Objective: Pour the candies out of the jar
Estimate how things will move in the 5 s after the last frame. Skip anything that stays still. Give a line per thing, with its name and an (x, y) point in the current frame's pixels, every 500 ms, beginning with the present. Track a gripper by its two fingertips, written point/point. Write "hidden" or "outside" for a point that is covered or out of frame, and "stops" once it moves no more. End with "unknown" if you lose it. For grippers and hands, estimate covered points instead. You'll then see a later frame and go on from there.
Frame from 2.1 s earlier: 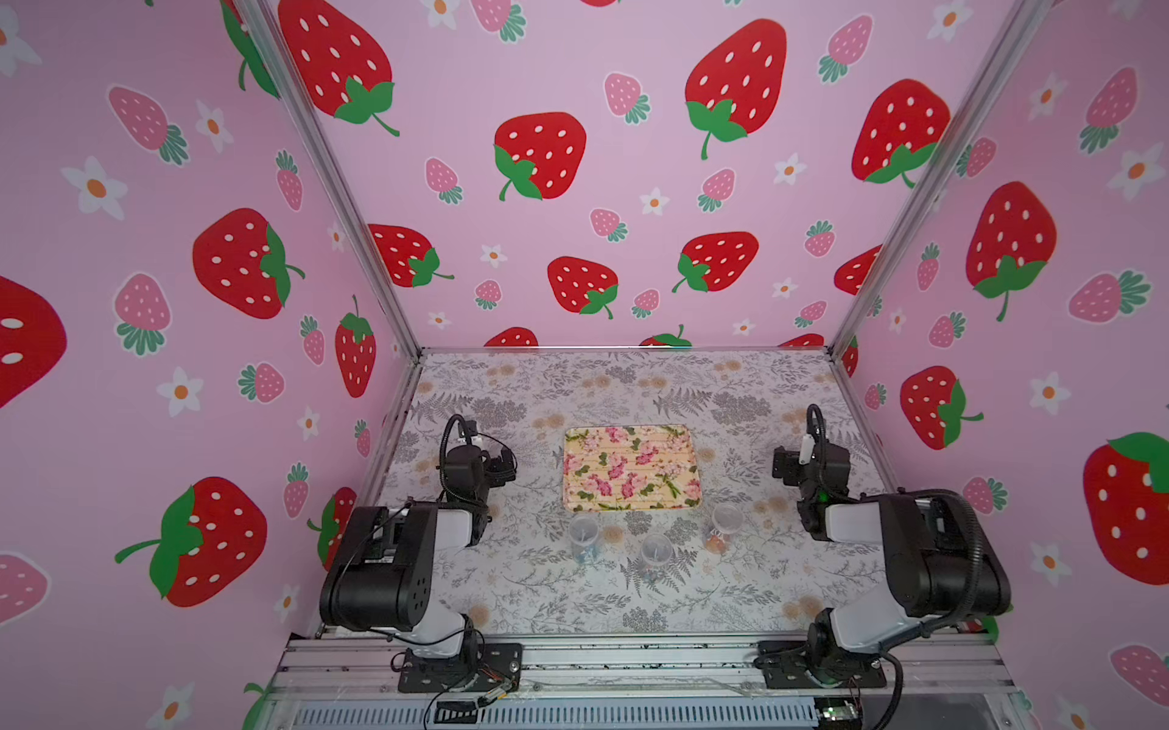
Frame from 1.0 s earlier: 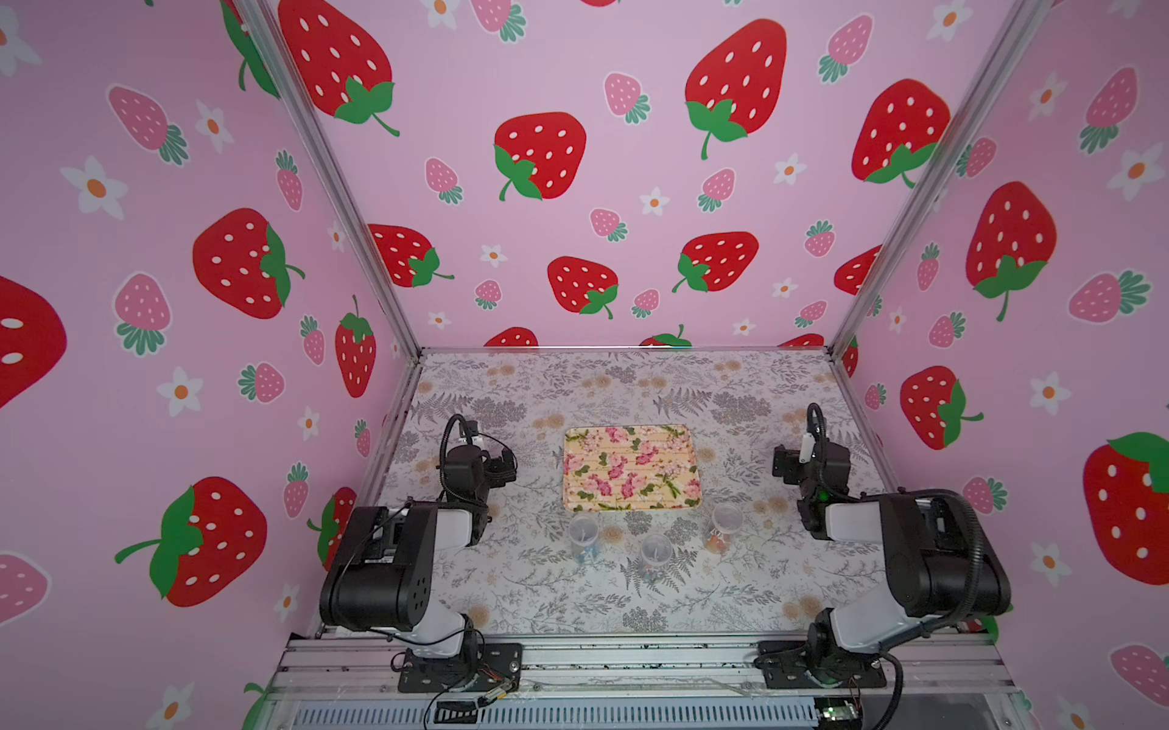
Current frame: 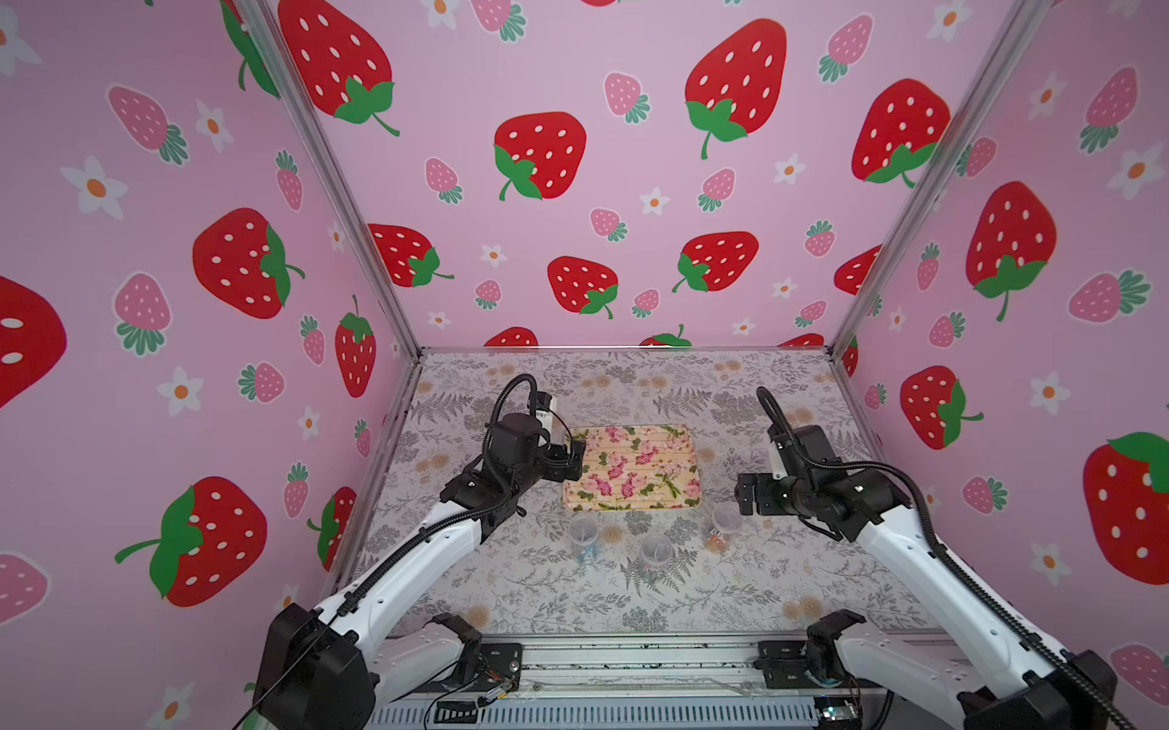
clear lidded candy jar: (722, 527) (722, 527) (722, 527) (722, 527) (722, 527) (715, 517) (681, 465) (651, 429) (643, 445) stops
robot's left gripper: (538, 436)/(583, 444) (546, 458)/(590, 464) (549, 458)/(592, 464) (551, 458)/(594, 464) (553, 458)/(596, 464) (556, 459)/(598, 466) (598, 433)/(628, 465) (625, 426)/(638, 468) (626, 429)/(637, 470) (638, 441)/(644, 472) (644, 447)/(651, 473)
robot's right gripper: (737, 492)/(787, 492) (715, 514)/(762, 510) (710, 518)/(747, 513) (711, 523)/(741, 519) (711, 527)/(740, 522) (713, 530)/(740, 525) (688, 455)/(711, 449) (663, 429)/(675, 418) (657, 441)/(665, 430) (651, 445)/(657, 433) (650, 448)/(660, 431)

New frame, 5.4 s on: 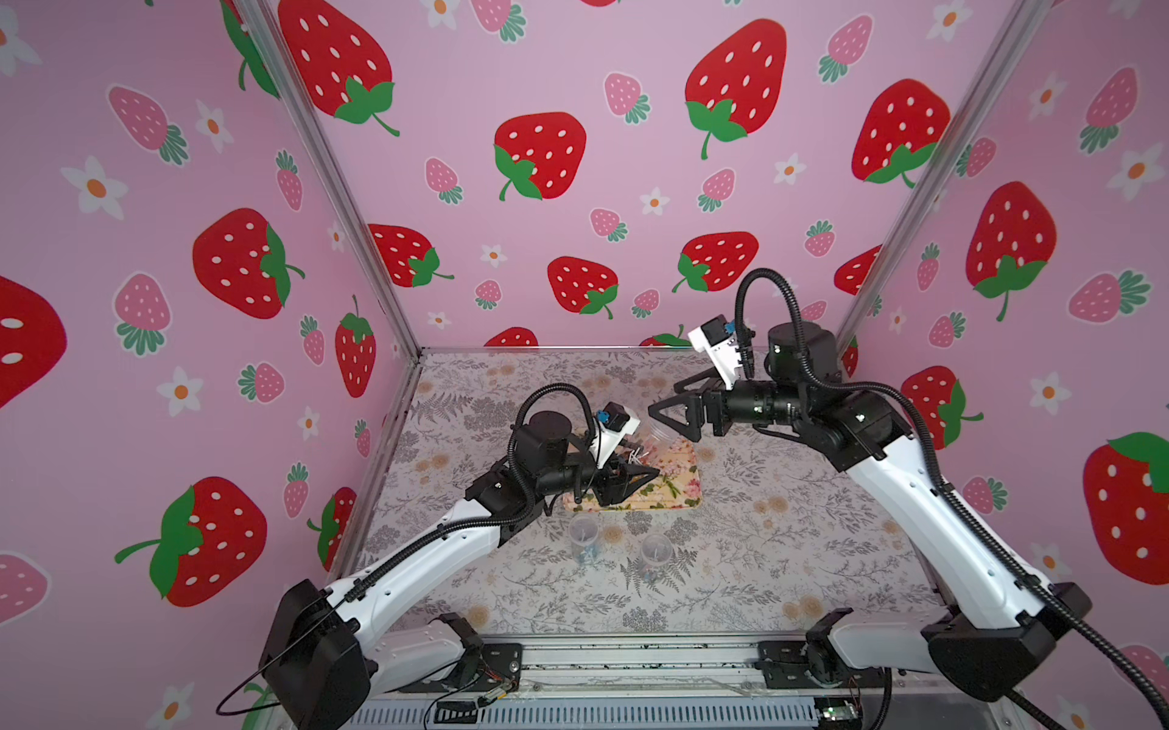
robot's left gripper: (642, 449)/(657, 471) (647, 427)/(666, 448) (644, 422)/(664, 442) (645, 422)/(666, 442) (651, 417)/(669, 437) (661, 424)/(674, 447) (661, 433)/(674, 456) (646, 419)/(665, 439) (648, 420)/(667, 440) (648, 422)/(667, 442) (660, 421)/(674, 445)
robot's right gripper: (650, 410)/(674, 389) (650, 387)/(679, 379) (644, 390)/(666, 382) (645, 391)/(659, 385) (645, 386)/(653, 375) (654, 398)/(648, 376) (650, 396)/(646, 360) (661, 375)/(687, 359) (642, 393)/(667, 383) (640, 397)/(654, 389) (650, 396)/(650, 377)

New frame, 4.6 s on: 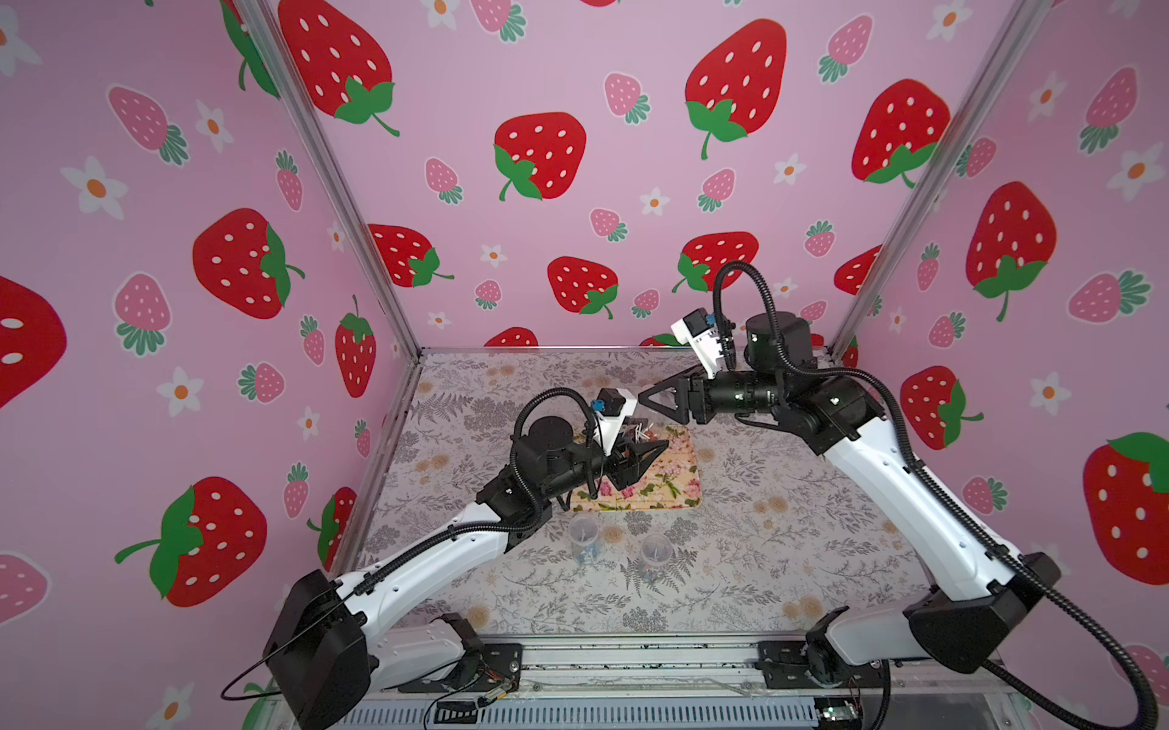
robot's left gripper: (649, 423)/(667, 443) (662, 423)/(675, 448) (671, 439)/(682, 465) (656, 421)/(675, 443) (652, 418)/(672, 439) (652, 419)/(672, 441) (657, 424)/(675, 447) (665, 431)/(679, 458) (665, 437)/(680, 463) (651, 426)/(670, 451) (649, 424)/(668, 449)
robot's right gripper: (640, 398)/(653, 390) (653, 399)/(649, 378) (655, 405)/(647, 364) (665, 373)/(690, 350) (647, 393)/(675, 380) (644, 397)/(662, 388) (645, 405)/(650, 389) (652, 415)/(644, 382) (658, 404)/(665, 362) (652, 395)/(677, 375) (639, 408)/(662, 391)

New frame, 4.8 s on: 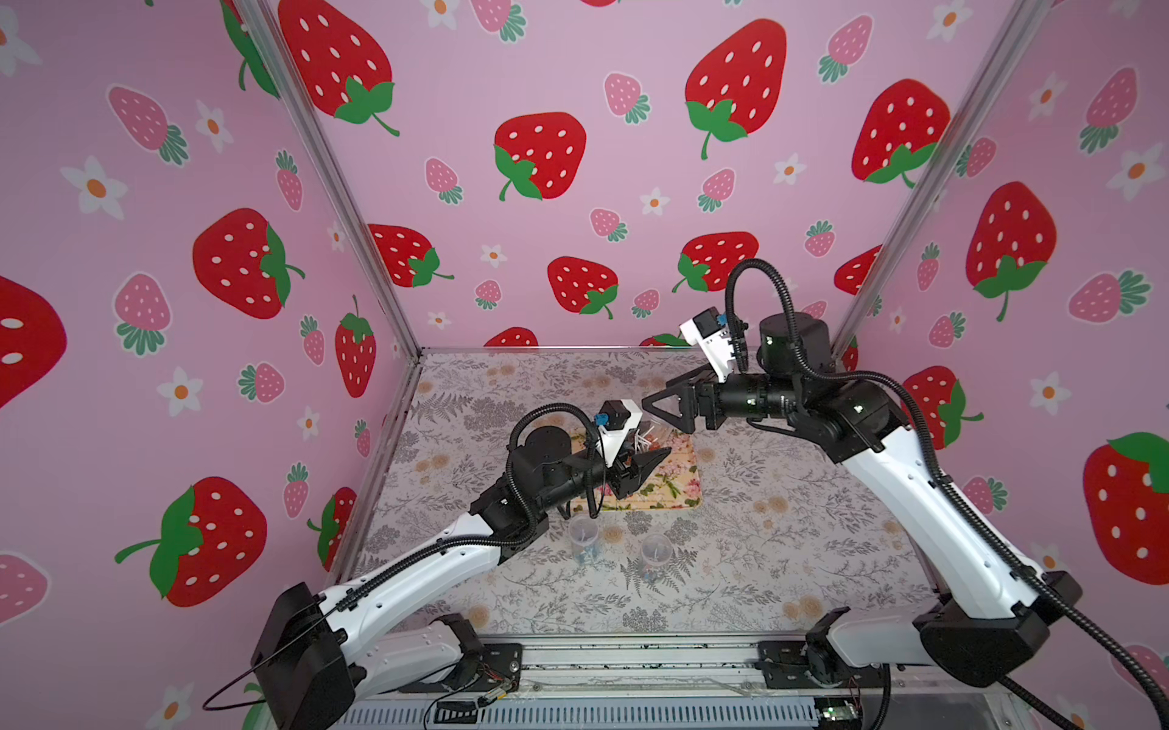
robot's right gripper: (643, 404)/(666, 388) (641, 407)/(656, 395) (643, 402)/(646, 382) (647, 412)/(641, 378) (652, 409)/(655, 364) (647, 384)/(672, 360) (634, 402)/(659, 383) (635, 401)/(651, 389) (642, 404)/(644, 381) (647, 411)/(644, 385) (648, 413)/(651, 365)

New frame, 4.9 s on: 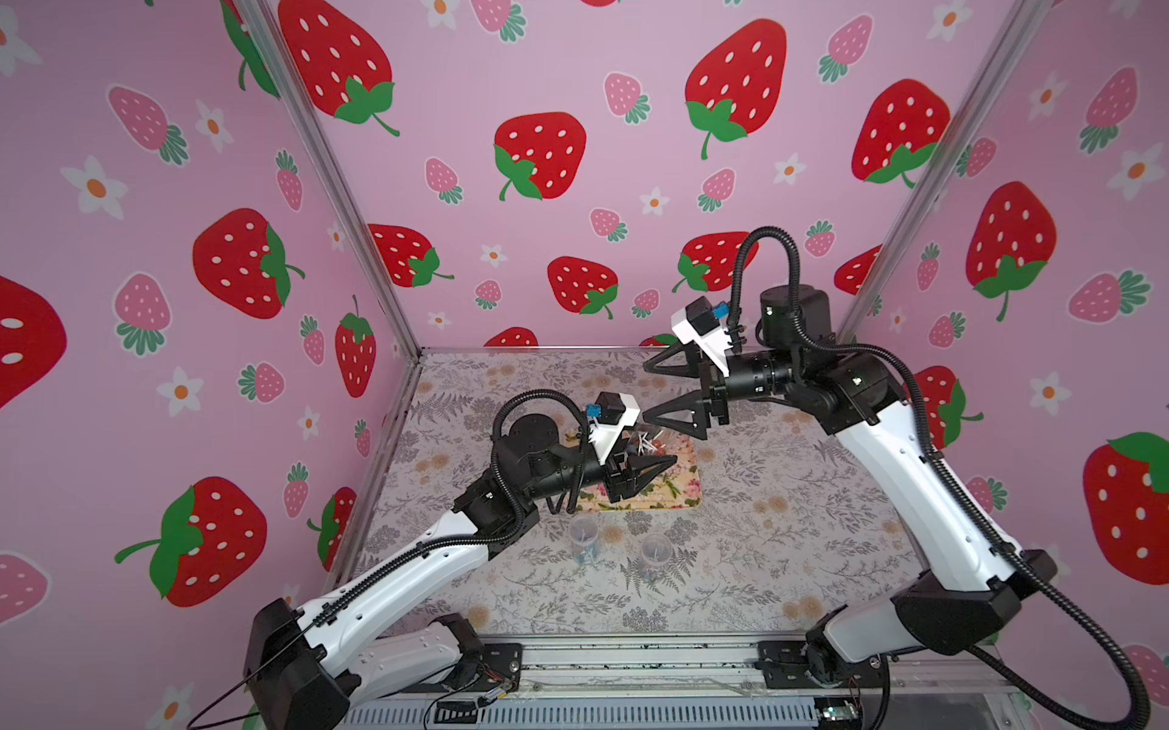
robot's left gripper: (661, 431)/(675, 459) (647, 419)/(667, 443) (646, 416)/(666, 440) (646, 416)/(666, 440) (647, 418)/(666, 442) (657, 423)/(672, 450) (657, 420)/(672, 448) (660, 425)/(675, 453) (648, 418)/(666, 444) (641, 409)/(662, 433) (642, 411)/(663, 435)
robot's right gripper: (645, 416)/(645, 369) (661, 389)/(681, 356) (645, 396)/(671, 376) (637, 400)/(659, 384) (637, 400)/(650, 386) (649, 409)/(647, 385) (649, 409)/(644, 383) (648, 410)/(642, 374) (660, 377)/(674, 342) (645, 385)/(675, 368) (633, 393)/(660, 377)

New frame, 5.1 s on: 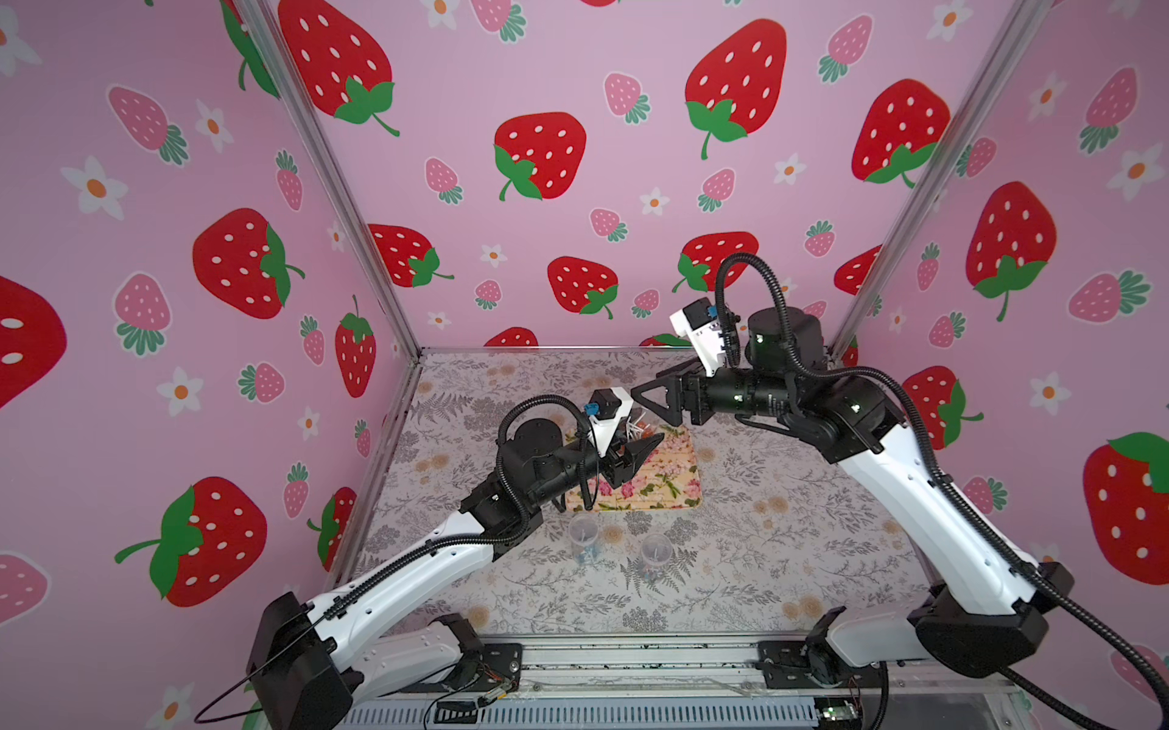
robot's right gripper: (632, 393)/(657, 378) (636, 395)/(649, 379) (651, 398)/(646, 375) (651, 403)/(646, 375) (655, 388)/(660, 346) (651, 371)/(679, 349) (635, 387)/(662, 369) (634, 391)/(650, 377) (636, 398)/(637, 373) (639, 406)/(634, 377) (637, 411)/(632, 374)

